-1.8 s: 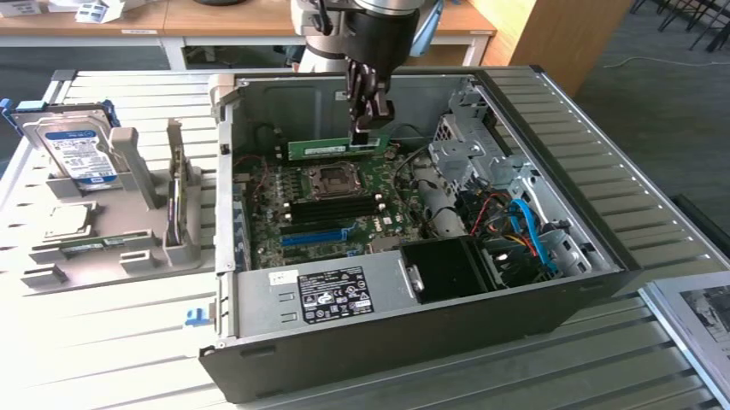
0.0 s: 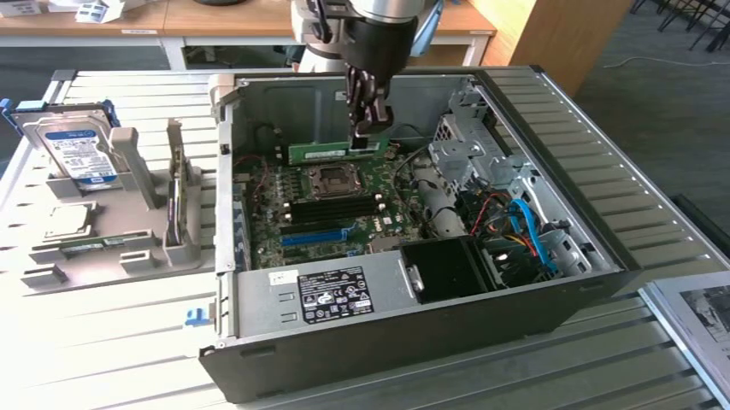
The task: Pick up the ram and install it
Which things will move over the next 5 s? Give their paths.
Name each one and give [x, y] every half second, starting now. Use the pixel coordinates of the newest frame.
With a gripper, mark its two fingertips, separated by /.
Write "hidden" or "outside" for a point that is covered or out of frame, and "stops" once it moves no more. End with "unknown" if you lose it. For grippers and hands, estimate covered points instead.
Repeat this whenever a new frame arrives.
green RAM stick: [335, 151] [335, 156] [335, 161] [334, 166] [334, 171] [334, 175] [334, 179] [334, 183] [334, 187] [334, 190] [334, 193]
black robot gripper: [359, 149]/[358, 145] [359, 154]/[358, 150] [359, 159]/[358, 154] [358, 164]/[357, 159] [357, 169]/[356, 164] [357, 173]/[356, 169] [356, 177]/[355, 172] [356, 181]/[354, 176] [355, 185]/[354, 180] [355, 188]/[353, 183] [354, 191]/[353, 187]

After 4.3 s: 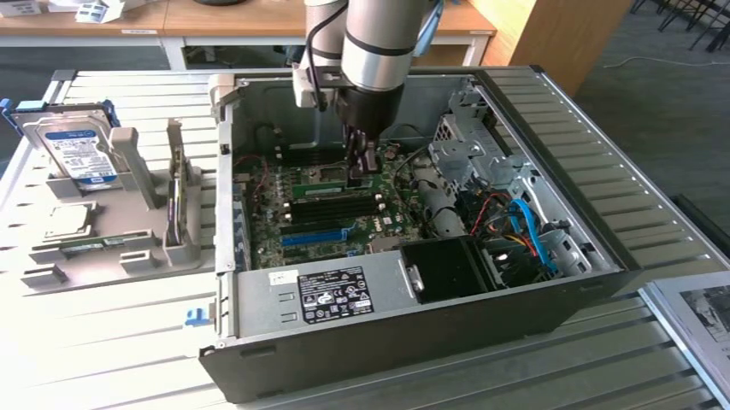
green RAM stick: [334, 189] [334, 192] [334, 194] [334, 196] [335, 198] [335, 199] stops

